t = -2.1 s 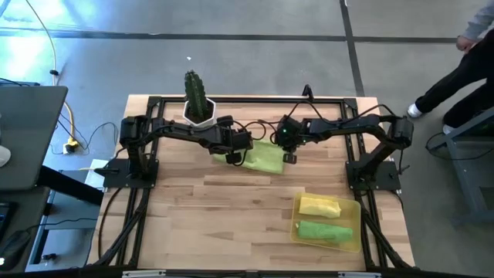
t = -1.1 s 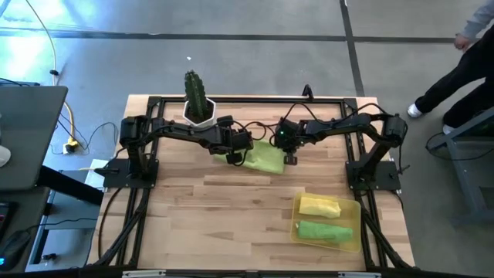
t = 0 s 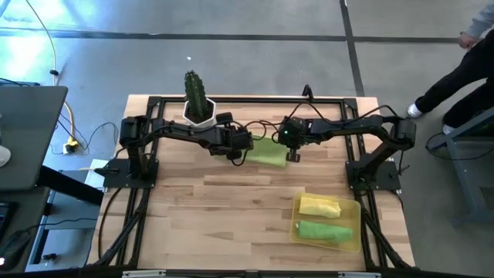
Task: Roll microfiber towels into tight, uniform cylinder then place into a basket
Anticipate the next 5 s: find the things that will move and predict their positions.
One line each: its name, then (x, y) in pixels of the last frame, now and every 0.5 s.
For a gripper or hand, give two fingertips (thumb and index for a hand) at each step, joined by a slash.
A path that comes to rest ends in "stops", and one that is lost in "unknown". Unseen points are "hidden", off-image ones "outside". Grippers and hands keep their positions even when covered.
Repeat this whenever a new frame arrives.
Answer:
robot's left gripper: (233, 129)/(233, 129) (236, 129)/(236, 129) (237, 129)/(237, 129) (233, 127)/(234, 131) (228, 142)/(231, 147) (227, 157)/(229, 162) (225, 169)/(227, 174) (226, 150)/(228, 155) (223, 165)/(225, 170) (230, 148)/(232, 153) (229, 149)/(230, 154)
robot's right gripper: (286, 142)/(286, 142) (285, 139)/(286, 135) (279, 147)/(281, 142) (281, 150)/(283, 146) (282, 147)/(284, 142) (283, 147)/(284, 143) (282, 147)/(284, 142) (282, 147)/(284, 143) (282, 147)/(284, 142) (280, 157)/(282, 153) (280, 165)/(283, 161)

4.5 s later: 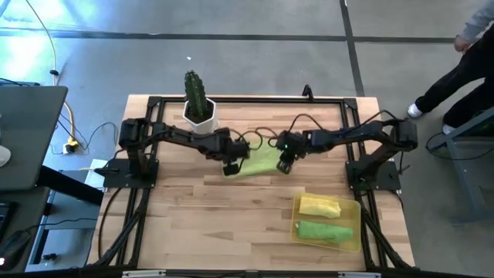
light green microfiber towel: (253, 158) (253, 158) (254, 160) (255, 168) (256, 171) (257, 171) stops
bystander's hand: (458, 50)/(464, 53) (459, 49)/(465, 52) (461, 49)/(466, 52) (461, 49)/(467, 52) (459, 46)/(465, 49) (460, 49)/(466, 52) (460, 49)/(465, 52) (463, 47)/(468, 50) (470, 42)/(475, 46) outside outside
robot's left gripper: (230, 148)/(232, 153) (229, 149)/(230, 154) (227, 167)/(229, 172) (241, 185)/(243, 190) (245, 176)/(246, 182) (236, 183)/(237, 189) (244, 189)/(245, 195) (243, 203)/(241, 209) (243, 203)/(239, 208) (243, 202)/(239, 209) (237, 199)/(234, 206)
robot's right gripper: (280, 157)/(282, 153) (280, 165)/(283, 161) (280, 155)/(282, 151) (277, 148)/(279, 143) (277, 160)/(281, 157) (280, 159)/(284, 156) (277, 151)/(280, 147) (280, 189)/(278, 184) (275, 198)/(272, 193) (269, 202)/(267, 196) (266, 202)/(263, 197)

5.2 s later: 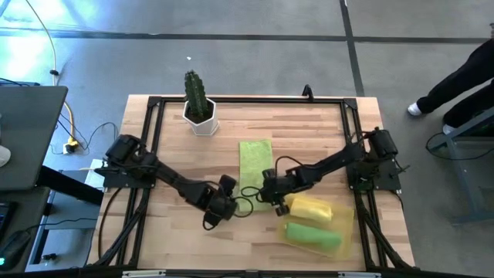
light green microfiber towel: (257, 175) (257, 175) (249, 174) (244, 173) stops
yellow plastic basket: (317, 226) (315, 228) (314, 229) (314, 229) (320, 231) (330, 234) stops
rolled yellow towel: (311, 210) (310, 212) (310, 213) (310, 213) (316, 215) (326, 217) stops
rolled green towel: (313, 236) (310, 238) (310, 239) (310, 239) (315, 240) (323, 242) stops
bystander's hand: outside (489, 42)/(492, 46) (481, 45)/(487, 48) (454, 66)/(462, 68) outside outside outside outside outside outside outside
robot's left gripper: (233, 196)/(230, 203) (225, 202)/(223, 209) (215, 204)/(213, 212) (213, 202)/(212, 211) (214, 198)/(213, 207) (214, 198)/(213, 207) (219, 192)/(217, 200) (223, 196)/(220, 204) (224, 197)/(222, 205) (222, 209)/(221, 217) (237, 202)/(237, 210)
robot's right gripper: (264, 201)/(262, 195) (256, 184)/(256, 178) (250, 181)/(251, 175) (247, 186)/(248, 180) (276, 215)/(276, 209) (299, 212)/(299, 206) (269, 198)/(266, 191) (267, 200)/(263, 193) (263, 206)/(258, 199) (261, 203)/(260, 202) (256, 203)/(256, 203)

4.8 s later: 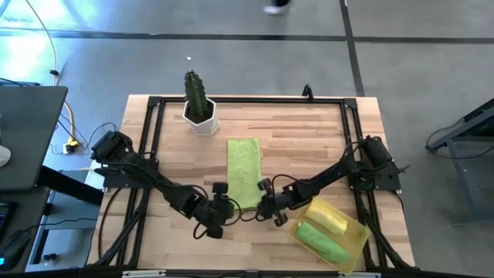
light green microfiber towel: (244, 174) (243, 174) (244, 174) (245, 175) (245, 175) (237, 185) stops
robot's left gripper: (234, 206)/(233, 215) (237, 205)/(236, 213) (242, 202)/(243, 210) (234, 202)/(233, 210) (231, 207)/(231, 210) (230, 211)/(230, 211) (233, 219)/(233, 220) (237, 221)/(237, 227) (237, 220)/(237, 227) (236, 220)/(237, 226) (232, 223)/(233, 230)
robot's right gripper: (259, 203)/(259, 203) (256, 204)/(256, 204) (255, 206)/(255, 206) (259, 206)/(259, 206) (259, 206)/(259, 206) (258, 209)/(258, 209) (259, 210)/(259, 209) (272, 214)/(268, 208) (271, 214)/(266, 209) (272, 216)/(267, 210) (267, 207)/(261, 204)

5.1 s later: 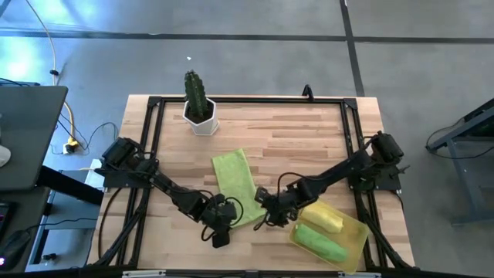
robot's left gripper: (232, 222)/(232, 229) (233, 220)/(234, 227) (228, 216)/(228, 223) (225, 213)/(225, 220) (229, 217)/(229, 224) (238, 220)/(237, 227) (247, 215)/(246, 221) (240, 203)/(240, 210) stops
robot's right gripper: (267, 210)/(261, 206) (265, 212)/(259, 210) (261, 213)/(261, 213) (261, 217)/(261, 217) (256, 205)/(256, 205) (260, 198)/(260, 198) (261, 195)/(261, 195) (261, 196)/(261, 195) (268, 199)/(266, 192) (265, 204)/(261, 198) (263, 200)/(259, 195)

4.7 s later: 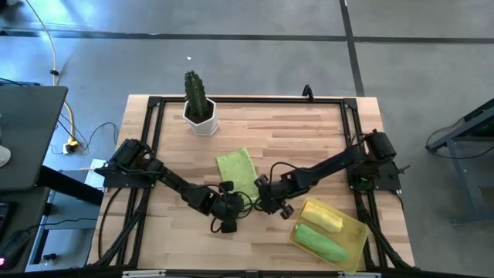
robot's left gripper: (238, 206)/(239, 212) (238, 206)/(239, 213) (238, 211)/(238, 218) (238, 215)/(238, 222) (240, 211)/(240, 218) (242, 211)/(241, 218) (237, 197)/(238, 203) (234, 194)/(235, 200) (233, 202)/(235, 208) stops
robot's right gripper: (265, 205)/(261, 199) (262, 198)/(259, 192) (263, 197)/(262, 196) (264, 204)/(264, 204) (261, 198)/(261, 198) (259, 192)/(259, 192) (258, 192)/(258, 192) (258, 193)/(258, 192) (268, 203)/(263, 196) (262, 206)/(258, 201) (259, 197)/(256, 191)

